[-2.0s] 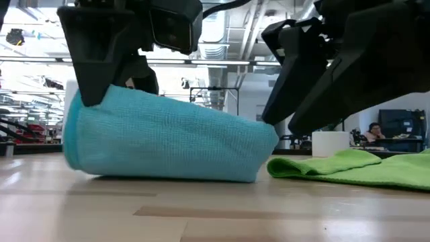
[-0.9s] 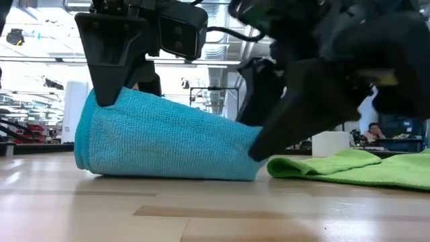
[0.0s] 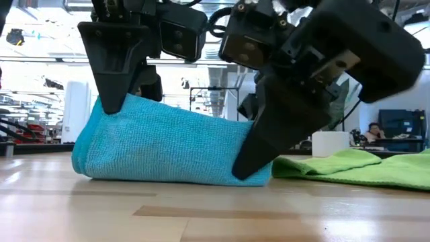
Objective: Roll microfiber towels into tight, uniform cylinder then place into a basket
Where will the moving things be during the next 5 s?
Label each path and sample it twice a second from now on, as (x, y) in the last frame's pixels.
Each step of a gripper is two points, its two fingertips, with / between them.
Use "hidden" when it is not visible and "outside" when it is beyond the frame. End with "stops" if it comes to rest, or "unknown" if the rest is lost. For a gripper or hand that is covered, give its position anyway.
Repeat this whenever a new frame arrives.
blue microfiber towel: (169, 145) (168, 147) (168, 148) (167, 148) (167, 149) (167, 151) (173, 159) (165, 159) stops
robot's left gripper: (111, 115)/(110, 113) (102, 130)/(92, 119) (105, 68)/(94, 57) (150, 12)/outside (147, 78)/(125, 61) (144, 124)/(122, 115) (141, 152)/(133, 147) (122, 166)/(115, 162) (118, 169)/(112, 166) stops
robot's right gripper: (243, 185)/(241, 184) (242, 185)/(241, 185) (240, 185)/(240, 186) (237, 183)/(237, 184) (235, 183)/(235, 183) (234, 181)/(234, 183) (231, 180)/(232, 182) (220, 171)/(225, 178) (213, 164)/(221, 175) (218, 149)/(228, 172) (222, 108)/(232, 130)

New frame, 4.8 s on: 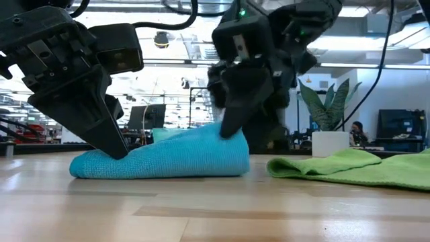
blue microfiber towel: (165, 156) (164, 156) (164, 156) (163, 159) (162, 162) (160, 159) (157, 157) (156, 159) (155, 161) (154, 159) (153, 157)
robot's left gripper: (118, 169)/(112, 167) (121, 168)/(115, 165) (122, 167)/(117, 164) (123, 167)/(118, 163) (127, 163)/(123, 160) (140, 130)/(135, 123) (172, 130)/(169, 126) (148, 169)/(146, 170) (111, 164)/(108, 164) (102, 174)/(96, 174) (138, 100)/(133, 93)
robot's right gripper: (221, 134)/(232, 158) (223, 79)/(228, 103) (208, 45)/(207, 74) (205, 135)/(210, 146) (211, 174)/(216, 179) (209, 175)/(215, 179) (206, 172)/(211, 177) stops

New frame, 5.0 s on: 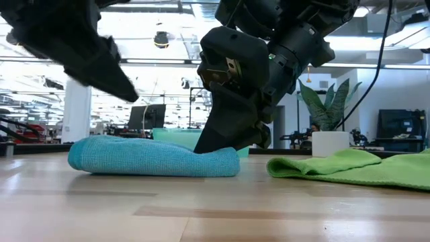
robot's left gripper: (138, 100)/(133, 93) (130, 172)/(129, 175) (126, 177)/(123, 180) (126, 177)/(124, 180) (127, 176)/(125, 179) (129, 175)/(127, 178) (130, 175)/(128, 178) (136, 163)/(132, 167) (97, 46)/(87, 31) (82, 81)/(78, 63) (100, 123)/(103, 108)
robot's right gripper: (204, 171)/(209, 176) (202, 170)/(208, 175) (198, 153)/(206, 165) (245, 98)/(249, 106) (228, 107)/(234, 121) (210, 106)/(213, 123) (201, 160)/(207, 172) (210, 176)/(212, 182) stops

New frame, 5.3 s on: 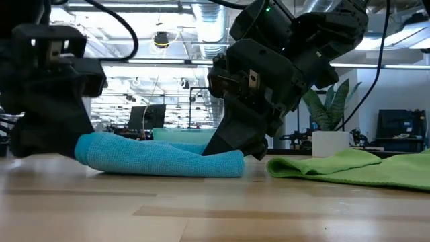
blue microfiber towel: (158, 157) (159, 147) (157, 151) (157, 153) (157, 155) (157, 156) (156, 156) (155, 156) (154, 153) (172, 122) (192, 97)
robot's left gripper: (91, 158)/(95, 144) (120, 120)/(119, 98) (145, 69)/(142, 45) (120, 145)/(118, 128) (108, 142)/(106, 124) (133, 82)/(130, 65) (127, 140)/(128, 115) (118, 175)/(118, 150) (120, 153)/(119, 143) (148, 114)/(148, 111) (177, 91)/(178, 90)
robot's right gripper: (211, 179)/(212, 182) (211, 179)/(212, 181) (211, 179)/(212, 181) (211, 179)/(212, 181) (210, 178)/(211, 180) (210, 178)/(211, 180) (209, 178)/(210, 180) (210, 178)/(210, 180) (209, 177)/(210, 180) (206, 136)/(207, 138) (208, 97)/(209, 98)

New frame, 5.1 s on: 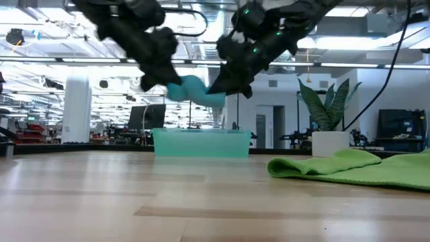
blue microfiber towel: (196, 93) (209, 108) (210, 125) (208, 139) (206, 146) (206, 147) (206, 147) (204, 146) stops
robot's left gripper: (184, 88)/(184, 87) (192, 111)/(193, 111) (191, 129)/(192, 129) (188, 140)/(189, 140) (190, 145)/(191, 145) (186, 145)/(190, 146) (187, 142)/(191, 143) (184, 137)/(189, 138) (187, 129)/(192, 129) (185, 113)/(190, 114) (182, 85)/(186, 83)
robot's right gripper: (207, 97)/(208, 98) (222, 104)/(223, 105) (223, 127)/(224, 127) (222, 136)/(223, 136) (224, 138)/(225, 138) (224, 139)/(228, 139) (223, 139)/(228, 139) (229, 120)/(233, 122) (230, 112)/(233, 114) (244, 113)/(246, 116) (256, 105)/(256, 108)

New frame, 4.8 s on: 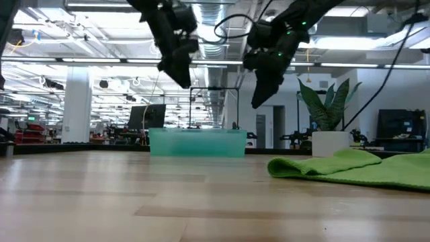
robot's left gripper: (184, 87)/(189, 86) (190, 86)/(193, 82) (172, 76)/(175, 73) (163, 83)/(165, 81) (162, 83)/(166, 81) (158, 77)/(163, 76) (154, 77)/(159, 77) (145, 85)/(150, 86) stops
robot's right gripper: (251, 104)/(252, 108) (241, 105)/(240, 106) (215, 98)/(216, 95) (219, 136)/(217, 132) (220, 137)/(217, 133) (214, 114)/(212, 112) (217, 133)/(215, 133) (219, 135)/(214, 134) (217, 133)/(213, 132) (222, 134)/(217, 133) (221, 136)/(217, 135)

